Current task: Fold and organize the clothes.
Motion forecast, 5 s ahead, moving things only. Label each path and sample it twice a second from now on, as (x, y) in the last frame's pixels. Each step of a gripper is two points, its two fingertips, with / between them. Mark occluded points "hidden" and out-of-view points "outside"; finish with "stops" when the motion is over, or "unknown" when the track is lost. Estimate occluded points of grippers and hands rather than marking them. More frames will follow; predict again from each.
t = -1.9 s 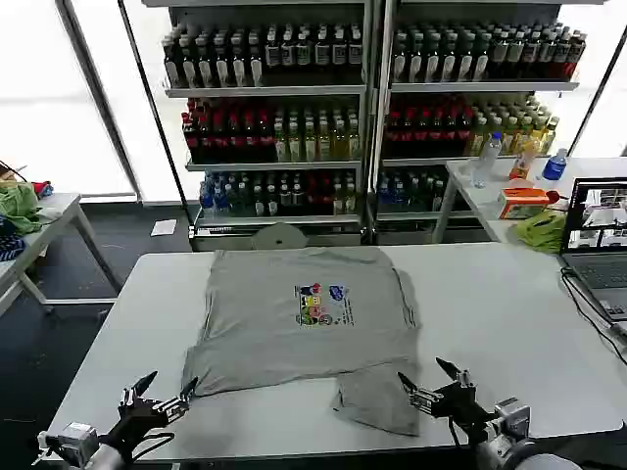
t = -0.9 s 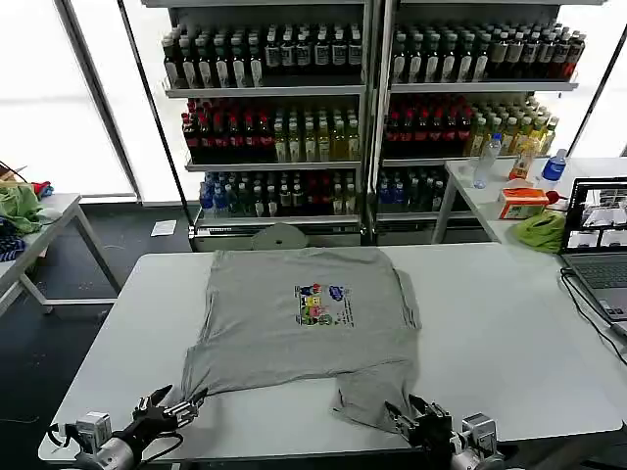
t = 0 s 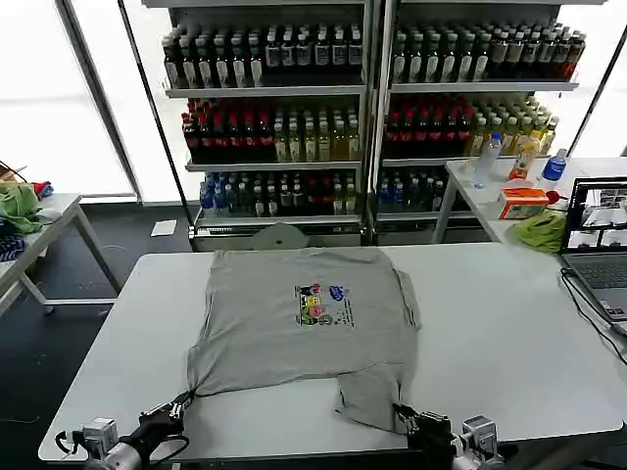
gray printed shirt: (307, 327) (306, 327) (303, 332) (303, 321) (303, 314) (303, 309) (302, 304) stops
robot's left gripper: (197, 391)/(198, 391) (190, 386)/(190, 386) (184, 387)/(184, 387) (181, 352)/(181, 352) (192, 324)/(192, 324) (189, 315)/(215, 314) (182, 307)/(210, 306) (175, 324)/(204, 323) (186, 346)/(214, 345) (203, 349)/(204, 349) (202, 350)/(203, 350)
robot's right gripper: (396, 397)/(396, 397) (390, 401)/(390, 401) (388, 386)/(388, 386) (392, 342)/(392, 342) (390, 303)/(390, 303) (365, 290)/(394, 282) (369, 284)/(398, 276) (387, 315)/(418, 308) (405, 331)/(405, 331) (405, 340)/(405, 340) (402, 342)/(402, 342)

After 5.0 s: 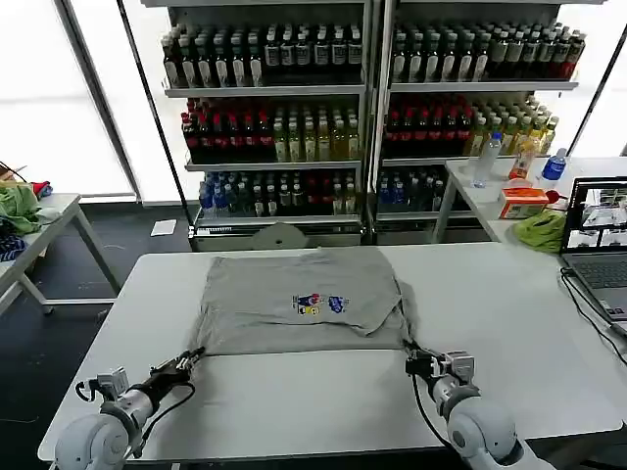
gray printed shirt: (304, 304) (303, 311) (304, 326) (303, 348) (300, 361) stops
robot's left gripper: (202, 350)/(203, 350) (198, 358)/(198, 358) (195, 377)/(195, 377) (179, 404)/(179, 404) (153, 428)/(188, 424) (131, 418)/(168, 414) (134, 367)/(168, 367) (165, 325)/(193, 326) (180, 304)/(206, 305) (185, 300)/(210, 300) (196, 302)/(208, 302)
robot's right gripper: (402, 342)/(402, 342) (403, 350)/(403, 350) (412, 379)/(412, 379) (419, 405)/(419, 405) (403, 418)/(437, 406) (407, 385)/(440, 373) (394, 318)/(422, 307) (371, 278)/(396, 270) (368, 272)/(370, 271) (359, 275)/(359, 275) (354, 275)/(354, 275)

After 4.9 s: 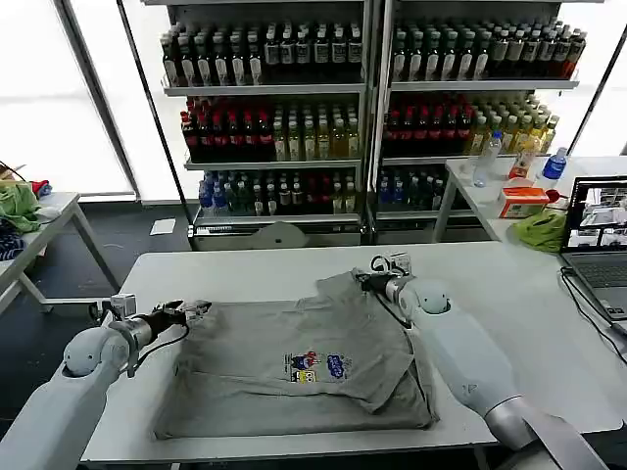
gray printed shirt: (299, 363) (299, 363) (299, 363) (298, 362) (296, 360) (295, 364) (294, 375) (296, 382) (298, 388) stops
robot's left gripper: (187, 300)/(212, 301) (204, 308)/(204, 308) (212, 311)/(212, 311) (208, 302)/(208, 302) (196, 291)/(196, 291) (189, 300)/(189, 300) (183, 328)/(183, 328) (172, 371)/(204, 378) (156, 370)/(191, 376) (151, 387)/(187, 385) (184, 395)/(184, 395)
robot's right gripper: (355, 275)/(355, 275) (353, 276)/(353, 276) (352, 274)/(352, 274) (354, 266)/(354, 266) (361, 267)/(361, 267) (386, 290)/(386, 290) (404, 337)/(404, 337) (393, 368)/(424, 361) (412, 329)/(446, 321) (427, 304)/(464, 293) (431, 298)/(468, 287)

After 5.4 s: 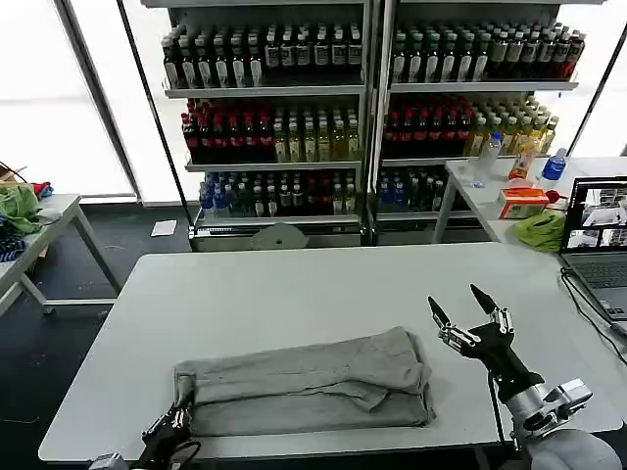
gray printed shirt: (304, 389) (297, 385) (193, 383) (162, 379) (202, 378) (213, 383) (217, 385) (217, 385) (217, 385) (217, 385) (222, 385)
robot's left gripper: (193, 395)/(193, 395) (183, 382)/(183, 382) (77, 364)/(77, 364) (57, 334)/(57, 334) (186, 333)/(186, 333) (246, 356)/(247, 356) (241, 354)/(273, 359) (202, 324)/(237, 326) (156, 349)/(189, 344) (161, 370)/(180, 364) (183, 376)/(183, 376)
robot's right gripper: (429, 293)/(466, 282) (430, 291)/(466, 281) (427, 287)/(464, 277) (427, 288)/(463, 277) (429, 292)/(466, 281) (427, 292)/(463, 282) (424, 295)/(460, 285) (421, 295)/(457, 285) (418, 300)/(453, 289) (416, 296)/(452, 284) (414, 295)/(449, 283)

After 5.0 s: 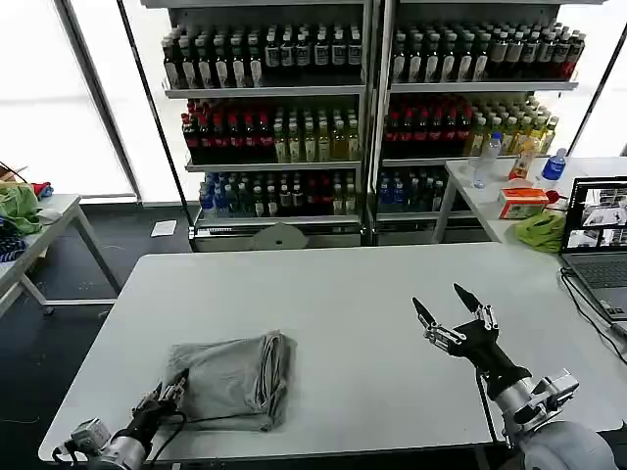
gray printed shirt: (222, 385) (213, 382) (129, 367) (76, 353) (183, 365) (237, 370) (261, 372) (262, 372) (264, 372) (271, 370) (320, 356)
robot's left gripper: (183, 376)/(183, 376) (174, 368)/(174, 368) (51, 343)/(51, 343) (50, 314)/(50, 314) (223, 350)/(224, 350) (289, 332)/(320, 327) (272, 301)/(301, 296) (215, 294)/(246, 288) (202, 301)/(233, 293) (186, 303)/(217, 294) (186, 302)/(215, 291)
robot's right gripper: (414, 295)/(449, 283) (414, 295)/(449, 283) (415, 294)/(450, 283) (420, 297)/(455, 286) (421, 306)/(456, 296) (398, 324)/(430, 316) (344, 336)/(371, 329) (296, 354)/(322, 347) (297, 355)/(297, 355) (312, 349)/(312, 349) (349, 341)/(374, 336)

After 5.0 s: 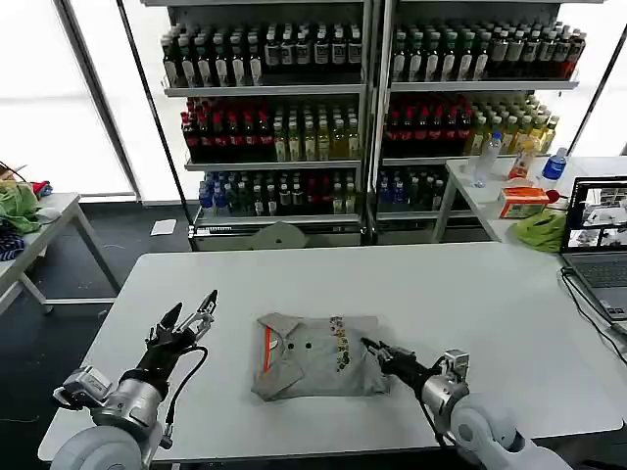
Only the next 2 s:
robot's left gripper: (186, 302)/(215, 291) (177, 300)/(206, 287) (161, 300)/(196, 294) (149, 312)/(190, 309) (151, 333)/(193, 331)
robot's right gripper: (349, 341)/(374, 336) (373, 320)/(400, 314) (414, 303)/(445, 295) (437, 315)/(472, 305) (428, 323)/(463, 311)

